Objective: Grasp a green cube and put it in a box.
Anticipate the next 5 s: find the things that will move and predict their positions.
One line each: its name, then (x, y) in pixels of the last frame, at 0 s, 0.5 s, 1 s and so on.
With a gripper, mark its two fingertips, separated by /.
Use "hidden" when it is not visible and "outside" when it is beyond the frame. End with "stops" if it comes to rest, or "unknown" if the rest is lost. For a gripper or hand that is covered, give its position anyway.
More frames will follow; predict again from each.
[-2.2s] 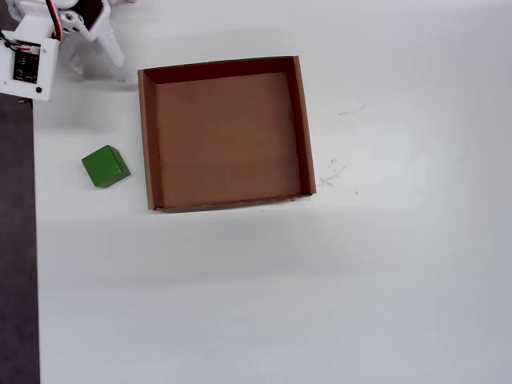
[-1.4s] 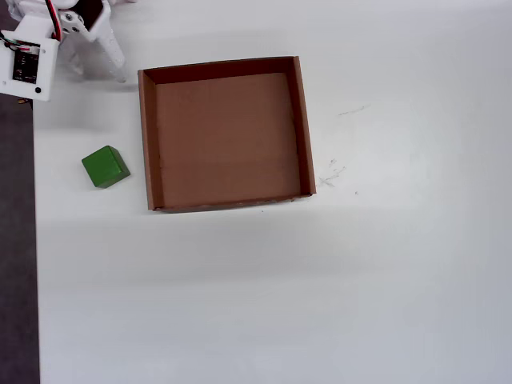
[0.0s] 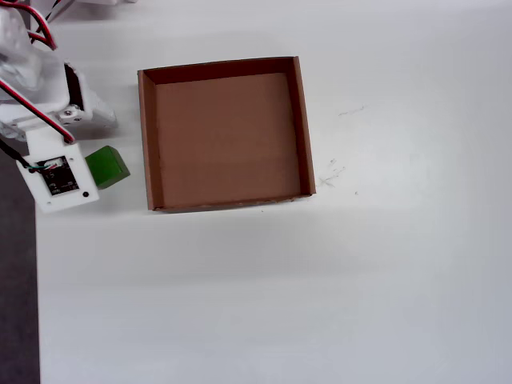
green cube: (106, 166) (106, 166) (106, 166) (106, 166) (105, 167) (104, 168) (101, 167) (96, 164) (122, 131) (166, 109) (187, 110)
white robot gripper: (115, 126)/(67, 154) (118, 126)/(72, 162) (122, 130)/(77, 171) (123, 137)/(84, 181) (123, 145)/(86, 181) (122, 154)/(89, 181) (119, 155)/(87, 179) (115, 151)/(82, 176) (137, 116)/(109, 145) (178, 92)/(156, 125) (197, 92)/(178, 126)

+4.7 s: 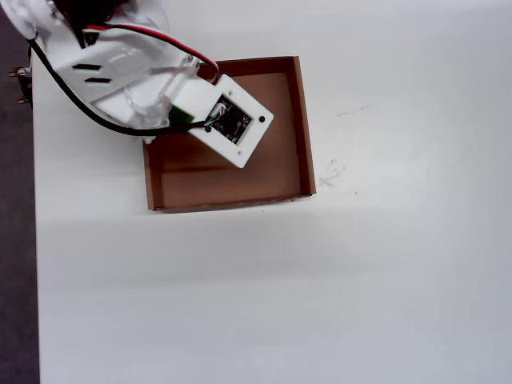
green cube: (183, 108) (190, 111) stops
white robot gripper: (194, 90)/(174, 125) (200, 94)/(181, 127) (205, 96)/(186, 129) (205, 95)/(186, 128) (205, 94)/(185, 128) (206, 91)/(184, 128) (204, 86)/(179, 128) (144, 80)/(105, 109) (121, 66)/(73, 73) (111, 78)/(69, 73) (115, 81)/(73, 73)

